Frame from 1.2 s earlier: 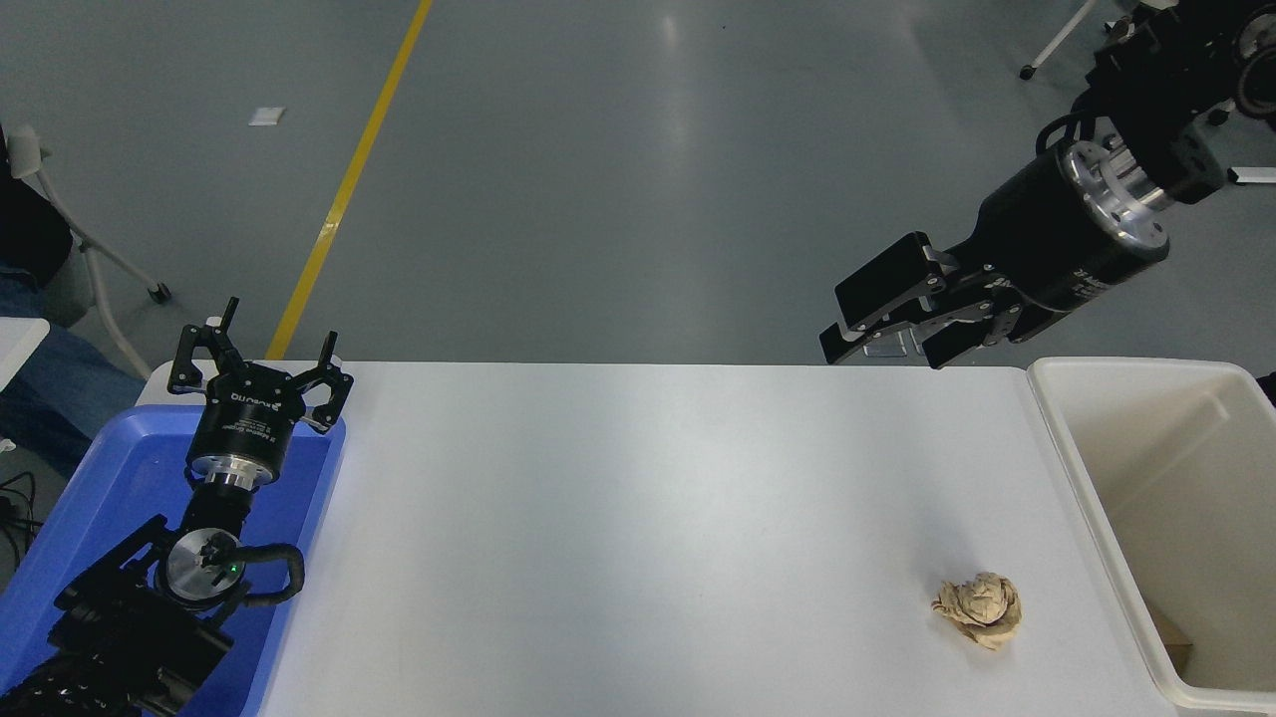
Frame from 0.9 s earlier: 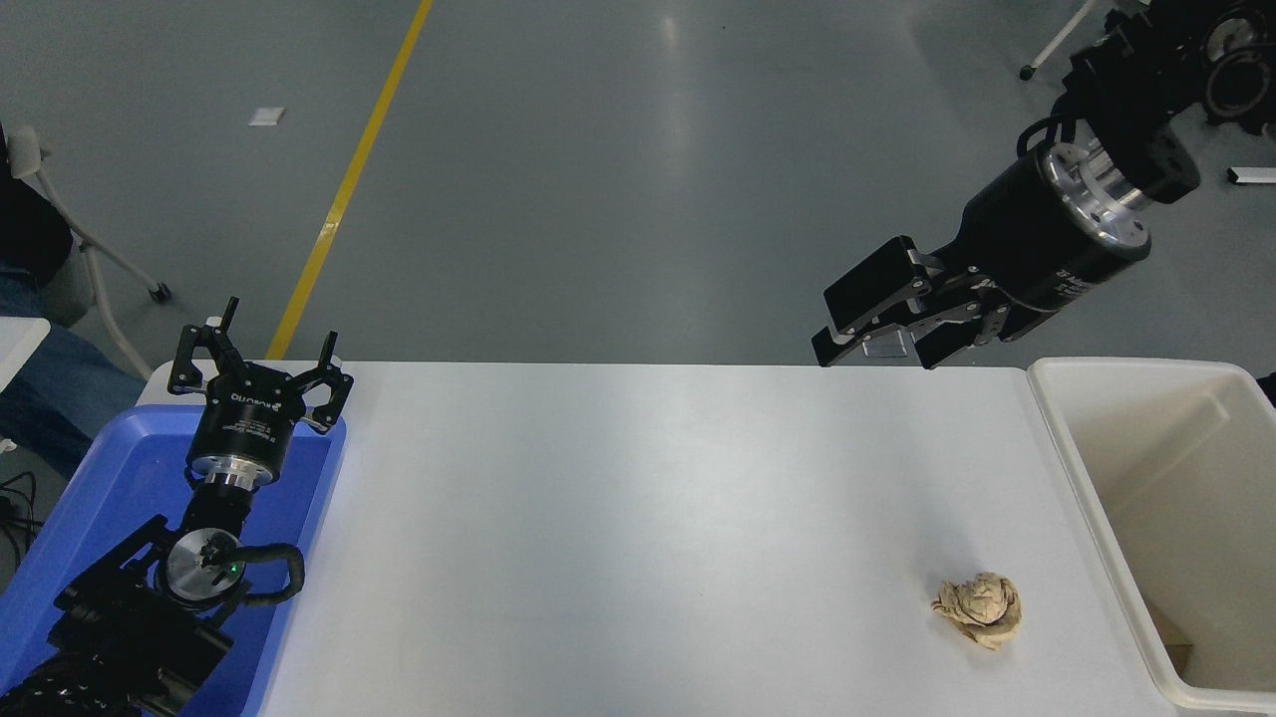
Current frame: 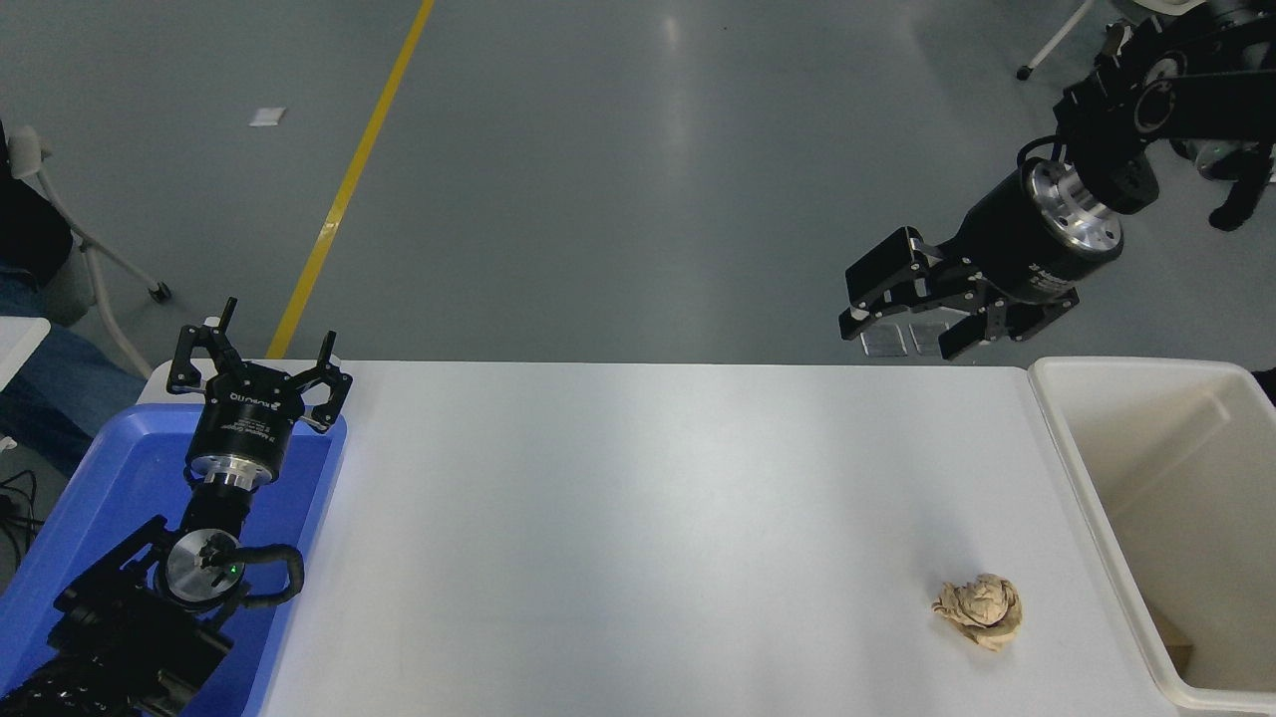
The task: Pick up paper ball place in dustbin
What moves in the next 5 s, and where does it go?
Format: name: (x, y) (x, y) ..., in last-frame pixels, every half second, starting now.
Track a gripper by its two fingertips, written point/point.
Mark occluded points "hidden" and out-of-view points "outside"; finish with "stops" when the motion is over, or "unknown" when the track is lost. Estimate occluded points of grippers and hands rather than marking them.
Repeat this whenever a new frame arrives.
crumpled brown paper ball: (979, 609) (979, 609) (979, 609) (979, 609) (985, 581) (1024, 472) (1076, 372) (1166, 348) (1268, 345) (1247, 450) (1173, 521)
robot's right gripper: (856, 340)/(947, 357) (915, 494)/(1000, 505) (947, 565)/(1026, 568) (969, 592)/(1033, 594) (987, 589)/(987, 589) (1026, 456)/(1026, 456) (1085, 344)/(1085, 344) (1120, 298)/(1120, 298) outside outside (1152, 496)/(1245, 514)

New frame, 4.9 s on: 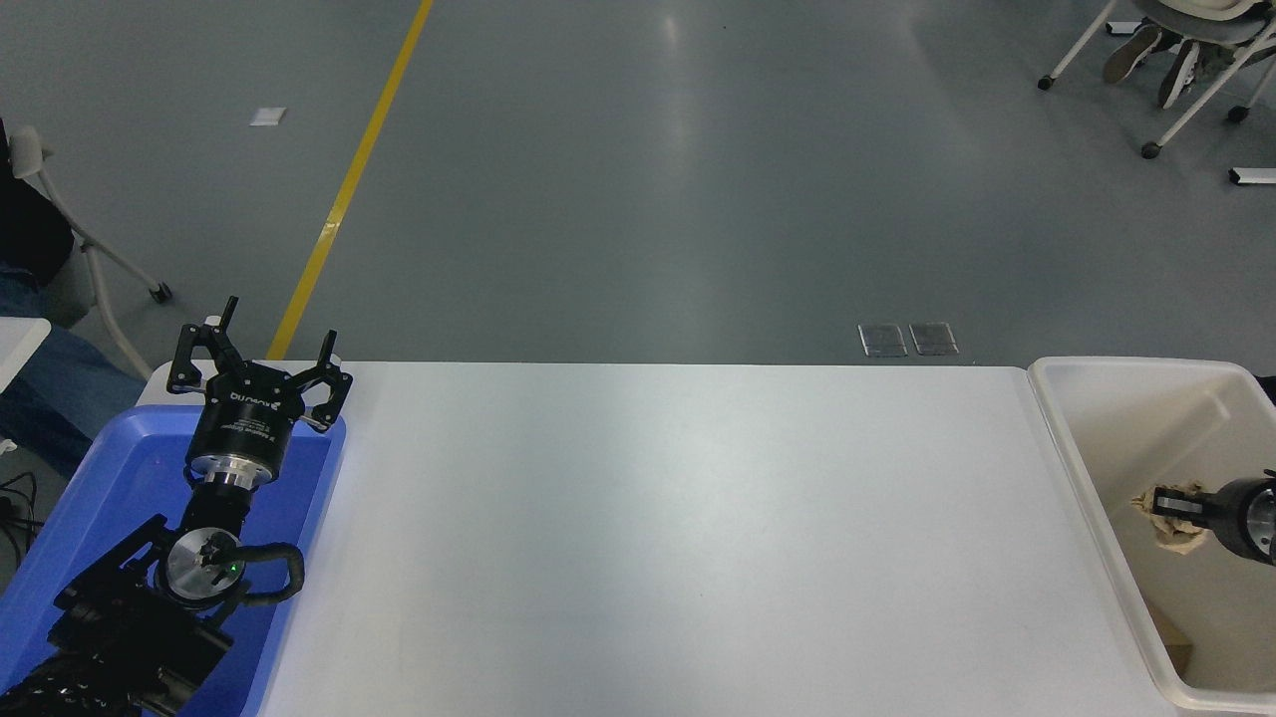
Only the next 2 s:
robot's right gripper: (1182, 497)/(1213, 503) (1158, 508)/(1253, 530) (1117, 463)/(1207, 478) (1002, 439)/(1093, 451) (856, 430)/(955, 436)

